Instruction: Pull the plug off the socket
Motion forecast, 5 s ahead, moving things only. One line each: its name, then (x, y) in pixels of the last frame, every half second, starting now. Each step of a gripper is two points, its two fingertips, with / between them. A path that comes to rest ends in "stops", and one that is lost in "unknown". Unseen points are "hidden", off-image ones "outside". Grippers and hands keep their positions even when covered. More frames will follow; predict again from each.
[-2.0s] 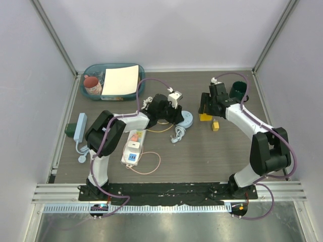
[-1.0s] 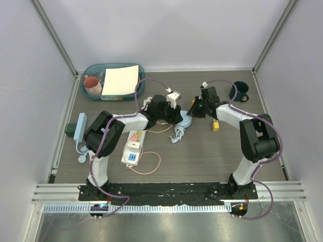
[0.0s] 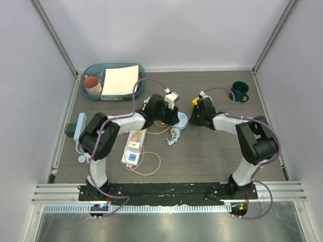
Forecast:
round light blue socket: (180, 120) (180, 120) (179, 121) (179, 121) (179, 121) (182, 122) (189, 122) (192, 125) stops
robot's left gripper: (174, 117)/(179, 121) (174, 117)/(179, 120) (173, 118)/(178, 121) (173, 118)/(178, 120) (172, 118)/(177, 120) (173, 120)/(178, 122) (171, 112)/(176, 114) (174, 107)/(179, 109) (169, 105)/(181, 109) (149, 94)/(165, 101) (130, 107)/(144, 112)
robot's right gripper: (190, 121)/(192, 122) (186, 115)/(195, 122) (182, 117)/(189, 126) (180, 121)/(181, 123) (181, 120)/(183, 122) (183, 120)/(185, 123) (190, 122)/(193, 124) (198, 119)/(206, 125) (203, 116)/(212, 122) (197, 118)/(207, 123) (163, 120)/(163, 120)

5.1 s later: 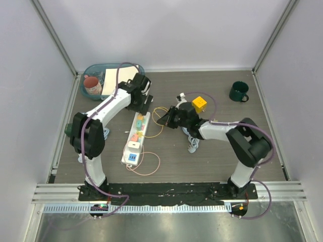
orange charger plug: (140, 117) (140, 117) (140, 117) (139, 117) (138, 117) (137, 117) (142, 104) (158, 94) (169, 98) (165, 101) (165, 101)
robot's left gripper: (131, 109)/(143, 114) (135, 114)/(146, 118) (138, 118)/(144, 119) (140, 118)/(144, 119) (136, 119)/(141, 120) (136, 112)/(141, 113) (138, 95)/(143, 96) (159, 90)/(163, 91) (168, 98)/(178, 100) (147, 86)/(164, 91) (127, 119)/(141, 123)
robot's right gripper: (159, 121)/(159, 121) (150, 120)/(150, 120) (146, 119)/(146, 119) (145, 117)/(145, 117) (142, 118)/(142, 118) (143, 117)/(143, 117) (149, 121)/(149, 121) (175, 95)/(184, 98) (179, 104)/(189, 107) (170, 111)/(176, 113) (149, 118)/(149, 118)

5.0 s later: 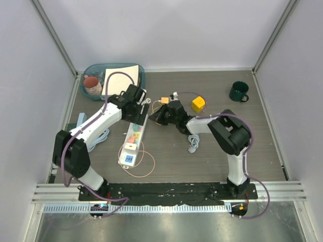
light teal plug: (136, 126) (136, 126) (136, 126) (135, 126) (134, 126) (132, 124) hidden (153, 131) (163, 137) (168, 133) (166, 134)
robot's left gripper: (128, 119)/(141, 123) (130, 122)/(140, 124) (133, 126)/(140, 127) (134, 126)/(139, 127) (132, 127)/(137, 127) (129, 122)/(134, 123) (127, 111)/(133, 111) (148, 125)/(153, 126) (163, 136)/(168, 137) (169, 129)/(173, 130) (164, 129)/(173, 133)
robot's right gripper: (150, 118)/(150, 118) (142, 115)/(142, 115) (140, 115)/(140, 115) (137, 119)/(137, 119) (137, 120)/(137, 120) (137, 120)/(137, 120) (141, 116)/(142, 116) (180, 96)/(184, 98) (186, 102)/(191, 105) stops

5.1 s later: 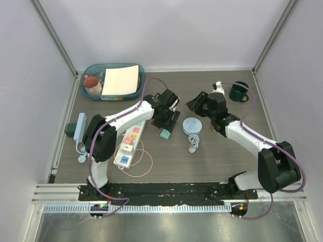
pink charger plug: (128, 140) (128, 140) (128, 140) (128, 140) (128, 140) (128, 139) (128, 135) (132, 121) (157, 112) (186, 109) (183, 109)
robot's left gripper: (161, 127)/(171, 131) (119, 120)/(133, 123) (122, 136)/(134, 139) (125, 140)/(134, 143) (127, 141)/(132, 143) (126, 140)/(131, 141) (127, 132)/(132, 133) (129, 122)/(134, 122) (157, 112)/(162, 113) (185, 108)/(189, 108) (181, 104)/(191, 105)
robot's right gripper: (187, 104)/(192, 106) (148, 118)/(151, 119) (134, 125)/(136, 126) (129, 126)/(129, 127) (129, 127)/(129, 127) (130, 126)/(130, 126) (131, 124)/(131, 124) (140, 124)/(140, 125) (179, 93)/(180, 94) (207, 100)/(209, 101) (209, 102)/(211, 103)

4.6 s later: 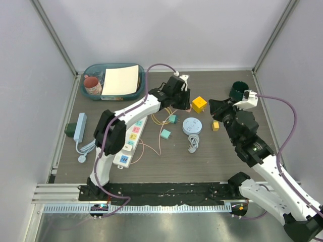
dark teal charger plug: (173, 118) (173, 118) (173, 118) (173, 118) (173, 118) (175, 118) (177, 117) (179, 117) stops
orange charger plug: hidden hidden (165, 101) (165, 101) (165, 101) (172, 101) (181, 102) (187, 102) (188, 102) stops
pink charger plug: (187, 108) (183, 109) (179, 109) (179, 109) (179, 109) (180, 109) (181, 109) (183, 109) (184, 109) stops
white power strip: (130, 140) (130, 140) (130, 140) (130, 140) (130, 140) (135, 137) (141, 132) (146, 129) (147, 129) stops
robot's left gripper: (185, 106)/(190, 107) (179, 103)/(191, 104) (149, 88)/(167, 87) (97, 139)/(113, 132) (93, 154)/(105, 142) (98, 151)/(109, 139) (111, 145)/(117, 137) (124, 139)/(124, 139) (128, 140)/(128, 140) (131, 138)/(131, 138) (132, 138)/(132, 138)
robot's right gripper: (210, 100)/(212, 101) (209, 102)/(211, 103) (194, 105)/(201, 107) (151, 120)/(164, 117) (123, 145)/(132, 136) (124, 149)/(128, 145) (136, 140)/(141, 136) (135, 137)/(140, 134) stops

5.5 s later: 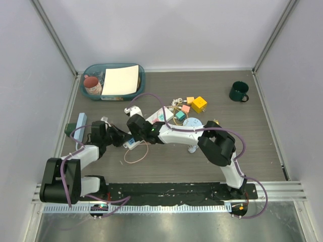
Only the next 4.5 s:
white square adapter plug: hidden hidden hidden hidden hidden hidden (156, 114) (166, 141) (171, 155) (172, 156)
robot's left gripper: (132, 137)/(132, 137) (132, 137)/(132, 137) (133, 136)/(133, 136) (134, 134)/(134, 134) (134, 134)/(134, 134) (133, 133)/(133, 133) (121, 127)/(126, 123) (105, 127)/(119, 116) (74, 137)/(85, 122) (75, 138)/(86, 124)
robot's right gripper: (134, 135)/(139, 132) (135, 134)/(140, 131) (135, 133)/(140, 131) (136, 132)/(141, 130) (132, 128)/(137, 125) (129, 121)/(135, 118) (157, 111)/(163, 110) (164, 146)/(169, 144) (167, 155)/(174, 153) (166, 144)/(178, 141)

